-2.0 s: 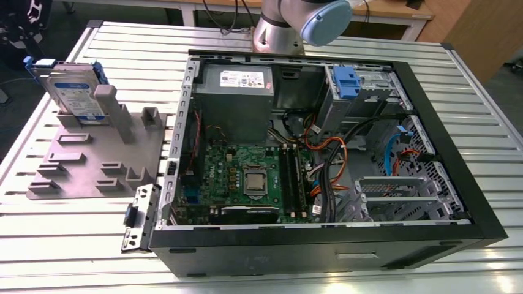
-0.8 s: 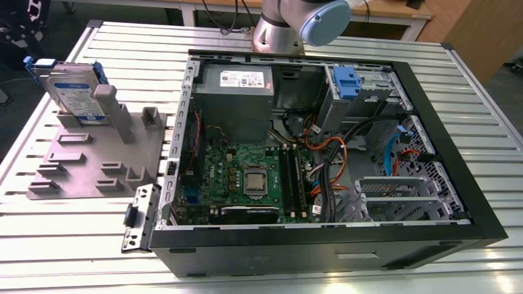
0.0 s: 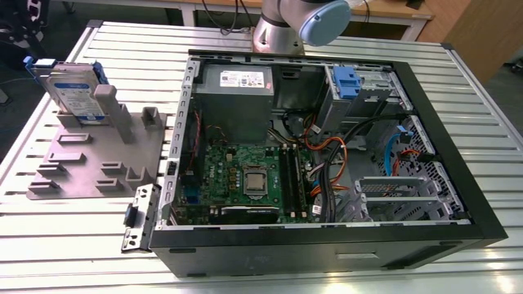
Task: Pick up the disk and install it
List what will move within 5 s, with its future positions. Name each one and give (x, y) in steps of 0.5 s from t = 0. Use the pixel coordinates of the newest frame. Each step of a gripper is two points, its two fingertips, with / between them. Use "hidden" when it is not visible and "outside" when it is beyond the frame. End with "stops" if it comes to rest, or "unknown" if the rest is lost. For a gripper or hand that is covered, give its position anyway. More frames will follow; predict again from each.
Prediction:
gripper: (41, 55)/(40, 55) (41, 56)/(40, 56) (41, 57)/(41, 57) (41, 57)/(41, 57) (41, 57)/(41, 57) (41, 57)/(41, 57) (41, 57)/(41, 57) (42, 58)/(42, 58) (44, 56)/(40, 60) (47, 53)/(36, 65) (49, 54)/(37, 68)

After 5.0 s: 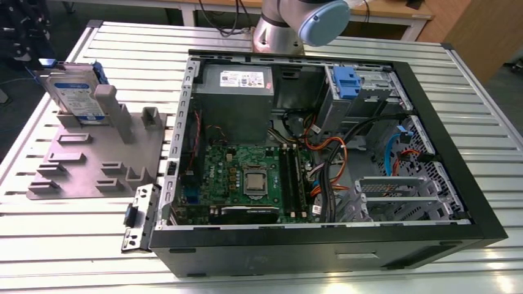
gripper: (49, 54)/(37, 68) (48, 55)/(37, 69) (48, 53)/(35, 69) (49, 55)/(37, 71) (51, 58)/(40, 74) (53, 61)/(42, 77) (55, 64)/(45, 81) (55, 67)/(45, 83) (56, 69)/(46, 85) stops

